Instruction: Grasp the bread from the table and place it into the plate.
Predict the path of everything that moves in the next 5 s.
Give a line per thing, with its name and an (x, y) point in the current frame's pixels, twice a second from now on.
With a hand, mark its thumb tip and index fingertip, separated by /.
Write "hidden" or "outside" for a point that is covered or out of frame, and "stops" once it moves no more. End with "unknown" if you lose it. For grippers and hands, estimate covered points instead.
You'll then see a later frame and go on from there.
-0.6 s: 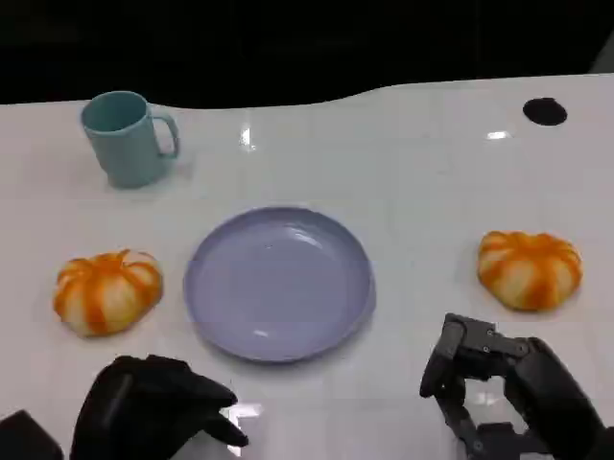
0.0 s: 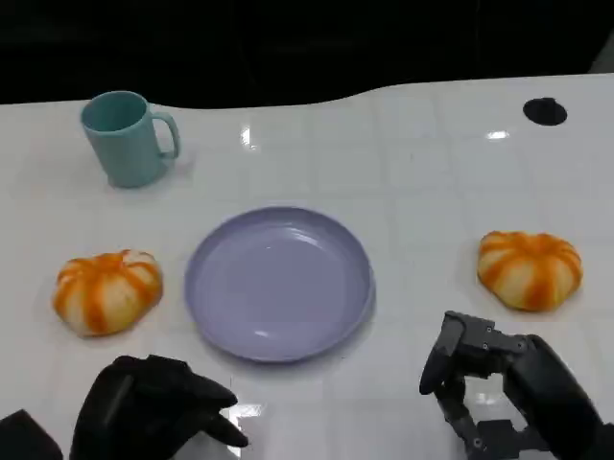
orange striped bread roll: (530, 270) (530, 270) (530, 270) (530, 270) (530, 270) (530, 270) (530, 270) (528, 268) (525, 262) (507, 250) (438, 242)
right black robot hand: (437, 390)/(422, 392) (439, 377)/(416, 355) (440, 364)/(410, 318) (455, 351)/(418, 283) (488, 337)/(446, 249) (512, 317)/(470, 230) (522, 312)/(484, 232) (517, 315)/(488, 247) (506, 304)/(484, 248) (481, 289)/(465, 242) (411, 282)/(403, 236)

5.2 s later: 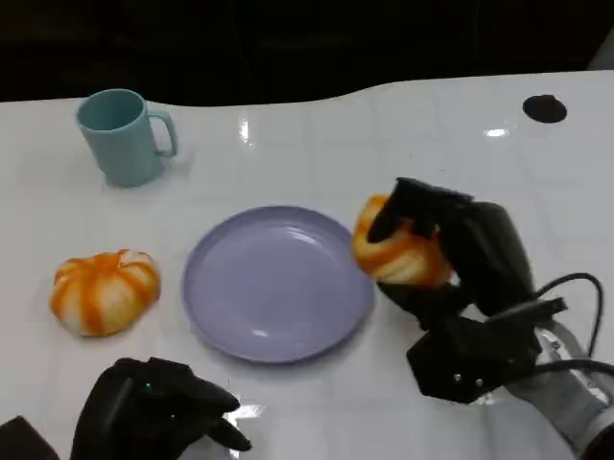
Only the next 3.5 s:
orange striped bread roll: (403, 243) (326, 274) (302, 290) (277, 306) (268, 312) stops
right black robot hand: (378, 284)/(370, 240) (306, 314)/(291, 271) (300, 326)/(275, 260) (293, 337)/(260, 249) (307, 353)/(269, 247) (346, 349)/(310, 278) (419, 351)/(394, 344) (444, 378)/(425, 385)

